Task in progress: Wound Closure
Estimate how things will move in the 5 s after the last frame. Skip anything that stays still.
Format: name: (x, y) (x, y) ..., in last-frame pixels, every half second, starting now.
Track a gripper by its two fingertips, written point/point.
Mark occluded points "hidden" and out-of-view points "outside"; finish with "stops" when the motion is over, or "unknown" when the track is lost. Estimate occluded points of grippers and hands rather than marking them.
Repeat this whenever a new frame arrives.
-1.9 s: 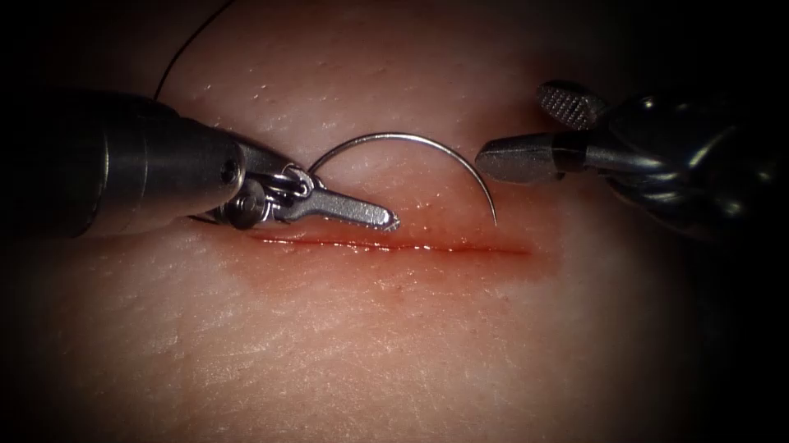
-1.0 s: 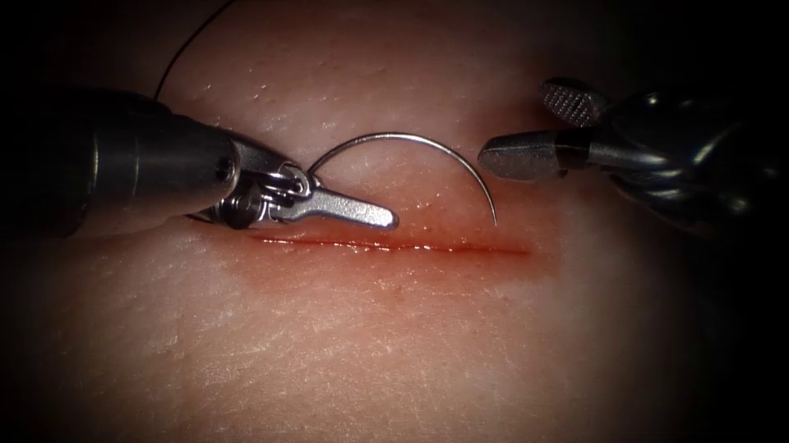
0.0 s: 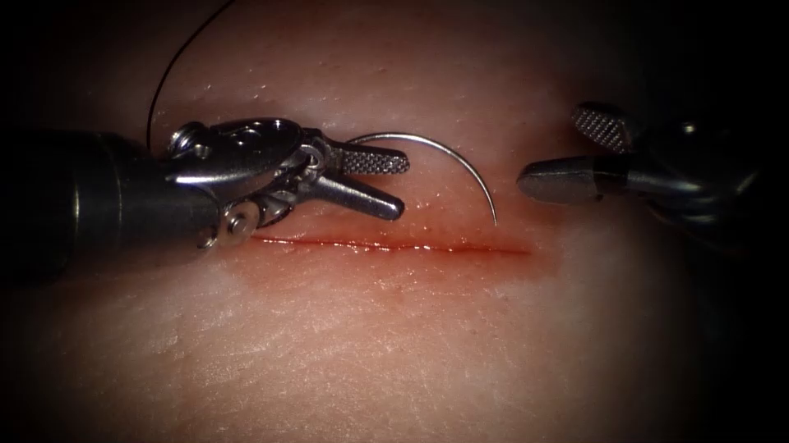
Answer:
curved suture needle with thread: (402, 165) (402, 165) (402, 165) (402, 165) (406, 169) (412, 157) (392, 174) (383, 185) (385, 219) (395, 239) (407, 246)
left gripper: (407, 162)/(402, 209) (438, 152)/(443, 189) (473, 140)/(481, 212) (462, 113)/(465, 180) (478, 134)/(476, 188) (463, 155)/(456, 182) (451, 197)/(442, 217) (449, 242)/(431, 263) (443, 307)/(418, 326) (447, 340)/(419, 359) (459, 350)/(431, 368)
right gripper: (519, 181)/(574, 113) (533, 188)/(586, 120) (547, 198)/(599, 132) (546, 206)/(597, 137) (544, 207)/(595, 138) (543, 203)/(594, 134) (514, 160)/(565, 95) (477, 159)/(506, 97) (456, 178)/(461, 118) (437, 188)/(434, 135) (418, 190)/(415, 150)

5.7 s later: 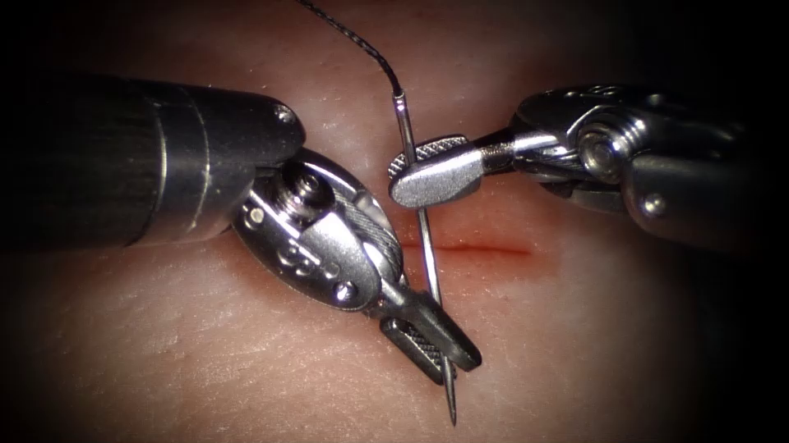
curved suture needle with thread: (425, 256) (424, 252) (431, 234) (443, 201) (447, 175) (435, 169) (433, 146) (434, 141) (433, 152) stops
left gripper: (476, 363)/(449, 380) (498, 323)/(412, 387) (499, 269)/(398, 382) (480, 224)/(411, 358) (464, 200)/(432, 330) (465, 201)/(451, 302) (466, 234)/(460, 265) (463, 231)/(456, 262) (467, 241)/(461, 271) (465, 244)/(459, 273) (454, 226)/(450, 283)
right gripper: (392, 193)/(390, 170) (392, 189)/(391, 172) (402, 174)/(402, 160) (420, 146)/(420, 135) (430, 126)/(431, 116) (424, 122)/(427, 112) (425, 109)/(433, 95) (419, 125)/(446, 92) (401, 135)/(428, 103) (394, 126)/(424, 94) (398, 115)/(402, 104)

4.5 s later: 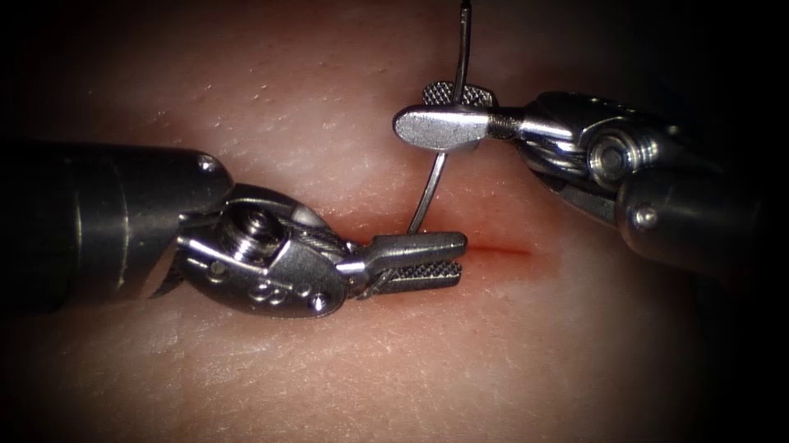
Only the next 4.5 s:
curved suture needle with thread: (433, 154) (431, 156) (447, 156) (489, 156) (491, 186) (494, 216) (480, 227) (439, 211) (399, 194) (370, 158)
left gripper: (465, 244)/(459, 273) (454, 226)/(450, 283) (412, 150)/(422, 315) (378, 134)/(393, 289) (362, 154)/(371, 255) (347, 174)/(350, 222) (337, 198)/(335, 214) (333, 229)/(332, 243) (330, 260)/(329, 273) (332, 268)/(331, 281)
right gripper: (394, 126)/(424, 94) (398, 115)/(402, 104) (414, 110)/(418, 100) (456, 106)/(458, 96) (459, 124)/(461, 108) (462, 143)/(464, 120) (447, 148)/(449, 120) (405, 134)/(407, 104) (362, 119)/(365, 89) (332, 98)/(334, 65)

